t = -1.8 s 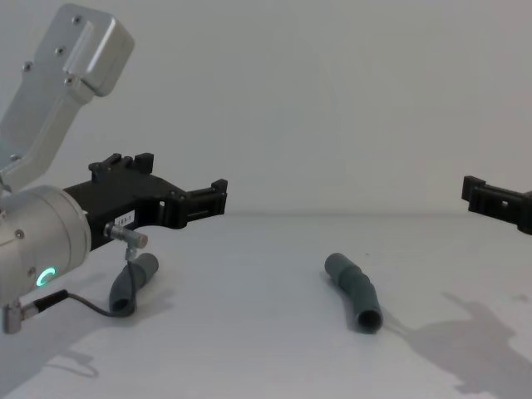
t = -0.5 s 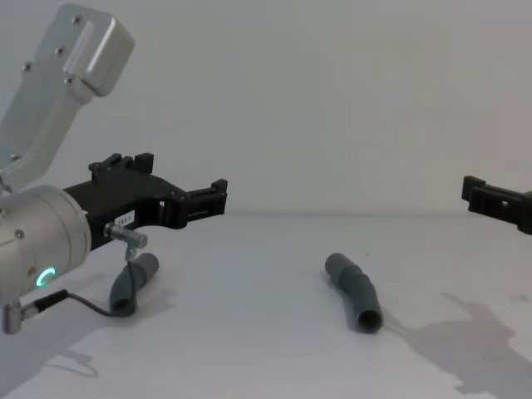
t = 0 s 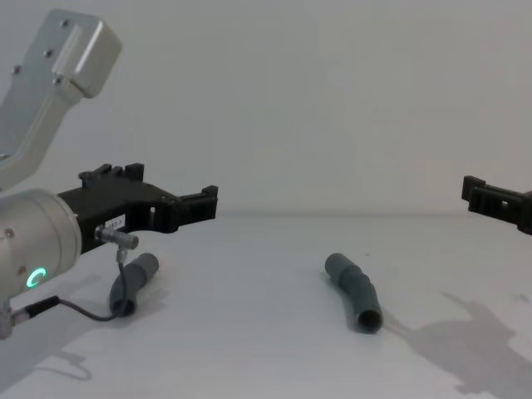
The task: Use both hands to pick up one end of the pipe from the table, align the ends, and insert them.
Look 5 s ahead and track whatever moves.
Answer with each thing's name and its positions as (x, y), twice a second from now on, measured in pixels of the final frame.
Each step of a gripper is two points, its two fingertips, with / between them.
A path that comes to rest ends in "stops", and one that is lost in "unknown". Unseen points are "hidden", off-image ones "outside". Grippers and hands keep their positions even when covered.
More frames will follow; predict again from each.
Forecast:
robot's left gripper: (145, 167)/(215, 191) (111, 196)/(181, 211) (78, 216)/(149, 226) (75, 239)/(145, 245) (81, 248)/(149, 256) (93, 255)/(159, 268) (101, 264)/(166, 276) (107, 266)/(172, 278) (109, 266)/(174, 277) (108, 272)/(173, 282) (119, 276)/(163, 282)

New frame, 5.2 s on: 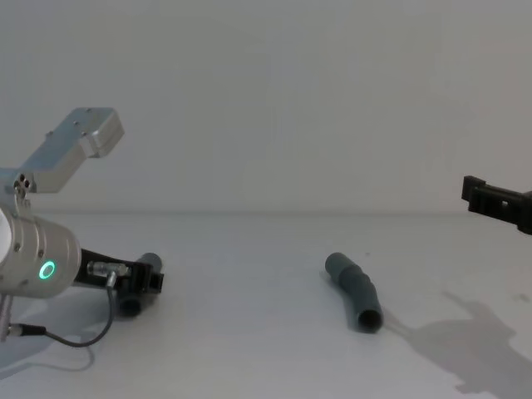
robot's right gripper: (463, 183)/outside (463, 183)/outside (462, 183)/outside (424, 176)/(496, 166) (376, 182)/(443, 172) (361, 199)/(430, 185) (353, 228)/(423, 211) (343, 254)/(413, 238) (332, 276)/(402, 258) (323, 287)/(392, 268) (322, 288)/(391, 271)

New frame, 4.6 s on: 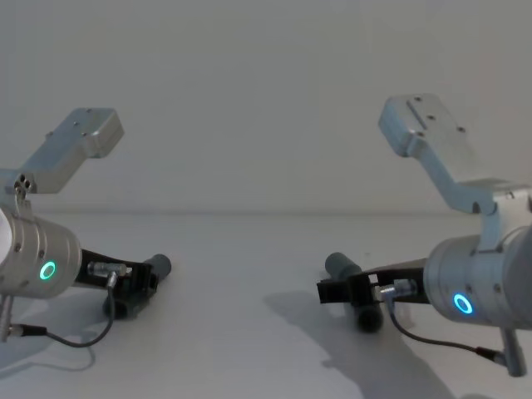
gray corrugated hose with socket: (357, 288) (356, 288) (356, 287) (356, 287) (356, 287) (356, 283) (355, 270) (351, 231) (350, 218) (356, 224) (367, 230)
robot's right gripper: (322, 287)/(391, 268) (323, 289)/(391, 272) (332, 293)/(388, 280) (348, 291)/(373, 286) (354, 291)/(370, 287) (354, 292)/(370, 288) (346, 278)/(363, 274) (337, 228)/(352, 223) (334, 216)/(348, 208) (343, 233)/(355, 223) (355, 233)/(366, 223)

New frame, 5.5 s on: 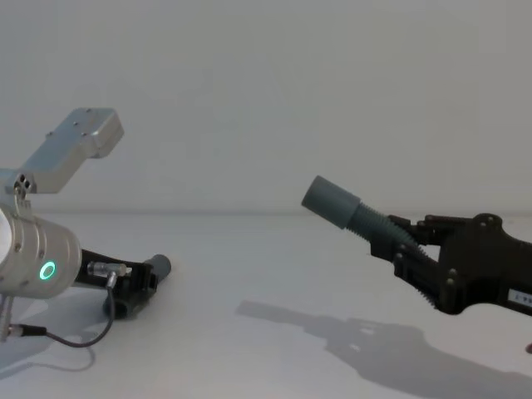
gray hose with white connector: (141, 283) (143, 283) (157, 262) (175, 236) (190, 214) (172, 202) (164, 189) (178, 183) (193, 185) (197, 190) (200, 184)
robot's left gripper: (130, 278)/(150, 281) (131, 278)/(151, 281) (148, 259)/(166, 265) (170, 231)/(187, 239) (187, 208)/(201, 218) (169, 197)/(179, 210) (162, 184)/(168, 197) (176, 178)/(180, 191) (192, 182)/(195, 194) (197, 187)/(199, 198) (200, 181)/(201, 193)

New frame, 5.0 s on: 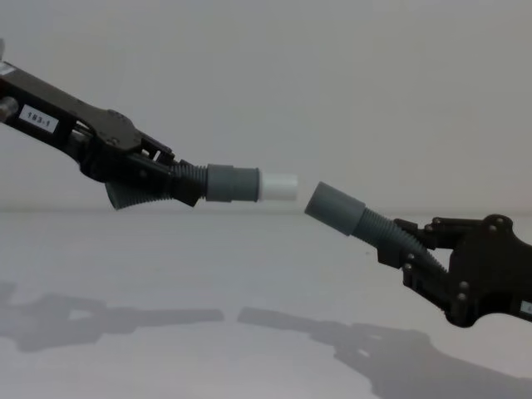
gray hose with white connector: (200, 184) (204, 180) (200, 184) (204, 182) (209, 181) (212, 182) (216, 183) (219, 183) (220, 183) (218, 186) (220, 189)
robot's left gripper: (200, 181)/(201, 193) (203, 178)/(204, 189) (200, 181)/(200, 192) (204, 177)/(204, 188) (209, 176)/(208, 186) (212, 180)/(211, 190) (215, 181)/(214, 191) (218, 180)/(217, 190) (219, 179)/(218, 189) (217, 185)/(215, 195) (217, 189)/(215, 200)

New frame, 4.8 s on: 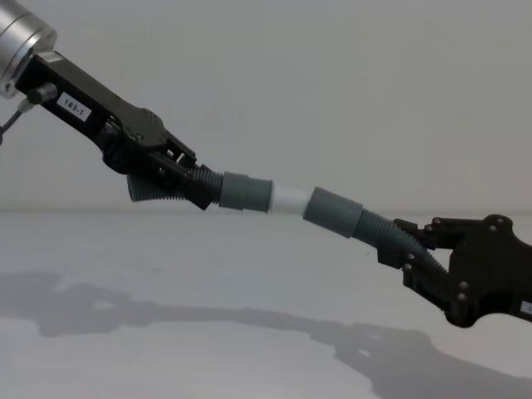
gray hose with white connector: (217, 189) (224, 190) (230, 188) (232, 188) (230, 188) (228, 188) (219, 191) (223, 192) (238, 187) (245, 183) (249, 180)
gray corrugated hose with socket: (383, 238) (383, 238) (383, 229) (386, 225) (386, 226) (386, 229) (389, 224) (391, 206) (394, 195) stops
robot's left gripper: (216, 188)/(214, 198) (222, 188)/(219, 199) (230, 186)/(226, 197) (232, 190)/(227, 200) (235, 186)/(229, 196) (231, 185)/(224, 195) (218, 194)/(211, 204) (222, 198)/(216, 209) (241, 191)/(237, 202) (249, 184)/(246, 196) (252, 182)/(249, 194)
robot's right gripper: (378, 247)/(388, 232) (378, 247)/(388, 231) (376, 238)/(385, 222) (376, 233)/(385, 215) (378, 233)/(386, 214) (377, 241)/(385, 222) (382, 240)/(389, 221) (388, 211)/(395, 192) (388, 203)/(396, 184) stops

